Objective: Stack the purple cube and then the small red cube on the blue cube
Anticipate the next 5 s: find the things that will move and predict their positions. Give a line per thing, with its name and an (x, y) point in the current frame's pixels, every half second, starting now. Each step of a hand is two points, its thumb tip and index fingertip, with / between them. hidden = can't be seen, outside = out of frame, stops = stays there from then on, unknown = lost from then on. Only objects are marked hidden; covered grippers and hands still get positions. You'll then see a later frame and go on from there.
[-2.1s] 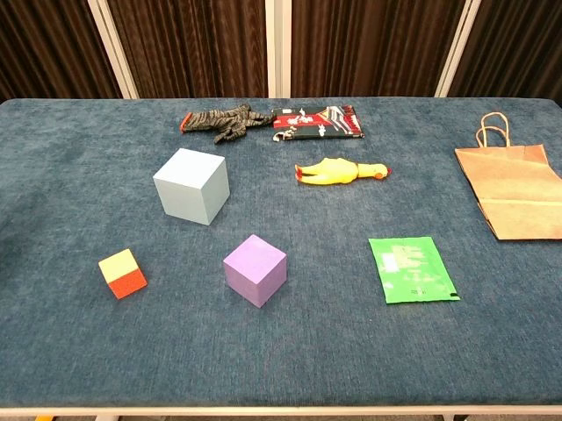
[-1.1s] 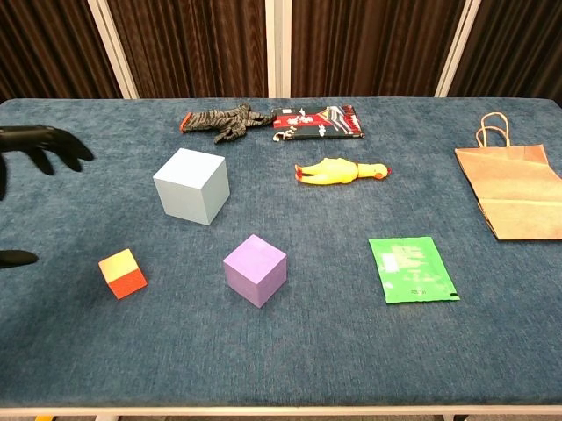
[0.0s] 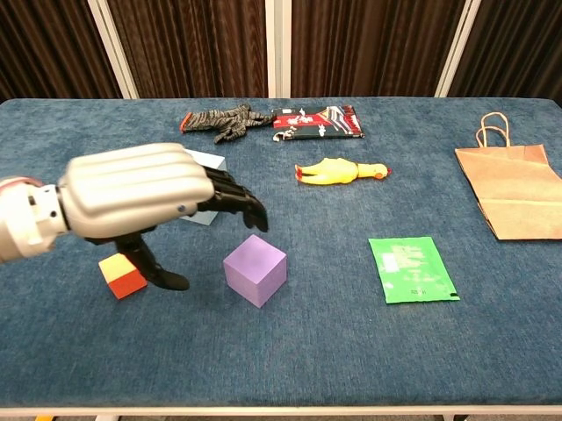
purple cube: (256, 270) (256, 270) (255, 271) (244, 264) (219, 230) (198, 168) (198, 142) (197, 144) (193, 155) (189, 152) (189, 151)
five-fingered robot hand: (186, 285)/(263, 229) (215, 283)/(291, 238) (223, 289)/(297, 251) (218, 283)/(288, 243) (200, 247)/(264, 201) (179, 182)/(243, 139) (179, 154)/(241, 118) (176, 154)/(238, 123) (170, 164)/(234, 136) (168, 160)/(229, 134) (168, 161)/(234, 129)

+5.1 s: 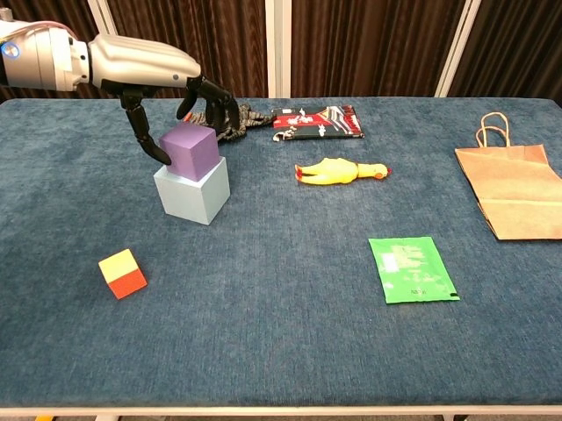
small red cube: (123, 274) (123, 274) (123, 274) (123, 274) (123, 274) (123, 274) (124, 275) (125, 276) (124, 277) (113, 270) (49, 217)
five-fingered robot hand: (169, 161)/(235, 128) (136, 146)/(211, 98) (58, 161)/(116, 108) (46, 211)/(91, 153) (85, 263)/(123, 202) (115, 280)/(141, 218) (123, 288)/(145, 225) (131, 291)/(150, 229) (135, 287)/(151, 228) (126, 277)/(138, 221) (61, 222)/(76, 168)

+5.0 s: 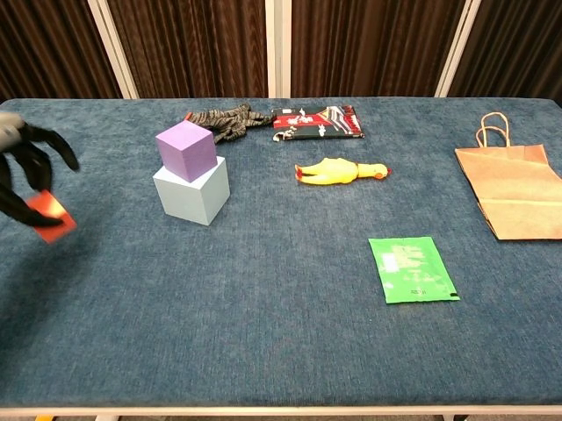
small red cube: (49, 217) (26, 116) (77, 81) (134, 93) (166, 113) (176, 115) (180, 114) (176, 119) stops
five-fingered robot hand: (61, 222)/(76, 168) (40, 122)/(45, 65) (92, 85)/(106, 42) (148, 94)/(162, 57) (180, 113)/(193, 79) (190, 115)/(202, 83) (194, 112)/(204, 83) (191, 116)/(197, 88) (192, 120)/(198, 94) (191, 112)/(199, 71) (151, 71)/(158, 29)

